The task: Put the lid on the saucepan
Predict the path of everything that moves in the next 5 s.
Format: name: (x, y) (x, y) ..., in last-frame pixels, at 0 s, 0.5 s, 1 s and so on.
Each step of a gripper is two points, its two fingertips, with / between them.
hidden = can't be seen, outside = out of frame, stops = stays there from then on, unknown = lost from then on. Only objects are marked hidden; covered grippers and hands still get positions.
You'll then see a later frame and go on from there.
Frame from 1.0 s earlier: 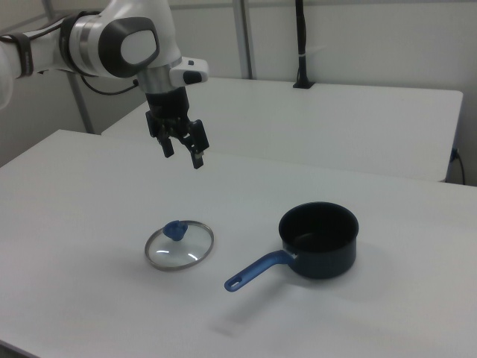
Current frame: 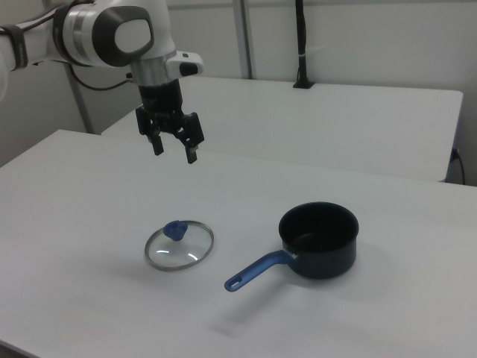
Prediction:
glass lid with blue knob: (179, 245) (179, 245) (179, 245) (179, 245) (179, 242) (179, 232) (178, 222) (188, 213) (228, 208) (265, 206) (294, 209)
black two-finger gripper: (159, 154)/(192, 163) (159, 178)/(192, 186) (160, 203)/(192, 209) (160, 223)/(192, 228) (161, 223)/(191, 228) (162, 214)/(190, 220) (164, 206)/(188, 211) (176, 197)/(197, 203) (216, 191)/(237, 198) (253, 189)/(274, 197) (281, 190)/(302, 199)

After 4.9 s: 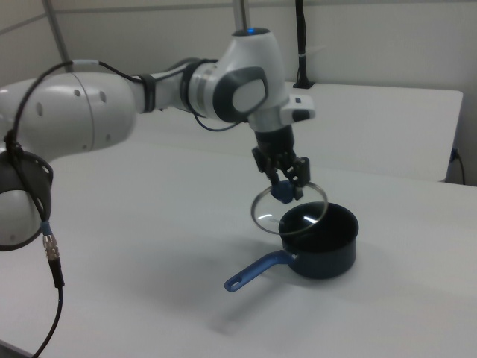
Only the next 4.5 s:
glass lid with blue knob: (289, 208) (305, 211) (317, 217) (319, 223) (316, 225) (313, 228) (311, 230) stops
dark saucepan with blue handle: (310, 244) (310, 244) (310, 244) (308, 245) (306, 248) (304, 250) stops
black two-finger gripper: (277, 189)/(297, 198) (292, 192)/(313, 201) (304, 198)/(325, 208) (307, 203)/(329, 215) (305, 206)/(327, 217) (303, 208)/(325, 220) (297, 212)/(324, 226) (280, 210)/(312, 224) (236, 186)/(269, 198) (201, 168)/(236, 177)

